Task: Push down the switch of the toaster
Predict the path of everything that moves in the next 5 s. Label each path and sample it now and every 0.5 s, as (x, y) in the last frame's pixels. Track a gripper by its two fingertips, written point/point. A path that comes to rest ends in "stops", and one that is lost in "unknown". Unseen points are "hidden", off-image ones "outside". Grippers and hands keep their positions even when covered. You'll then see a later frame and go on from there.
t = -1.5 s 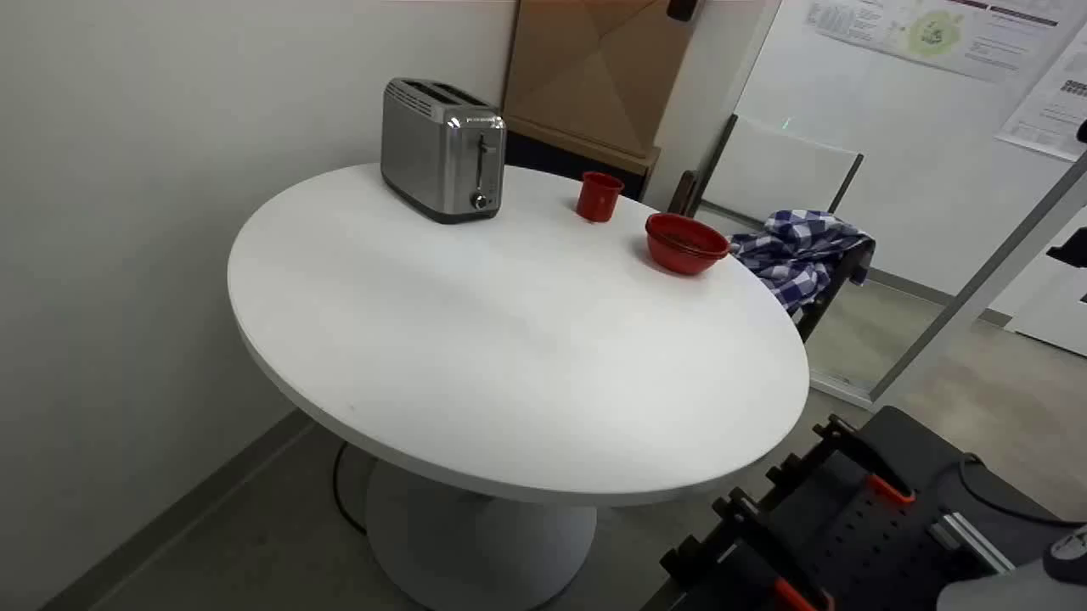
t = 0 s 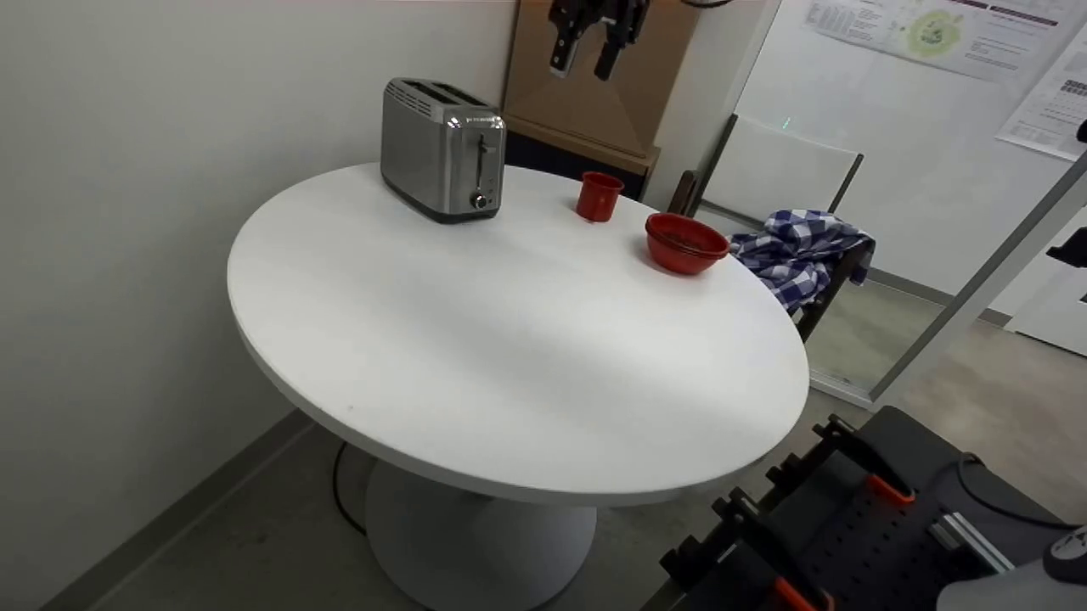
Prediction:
black toaster lever: (486, 148) (486, 148) (486, 148) (486, 148) (486, 148) (483, 163) (482, 171) (481, 178) stops
black robot gripper: (557, 73)/(601, 78) (527, 87)/(553, 92) (497, 102)/(506, 105) (486, 116)/(491, 118) (481, 136)/(486, 138) (478, 157)/(483, 159) (472, 153)/(485, 157) (465, 144)/(489, 149) (458, 134)/(492, 142) (469, 81)/(519, 101) (570, 39)/(615, 57)

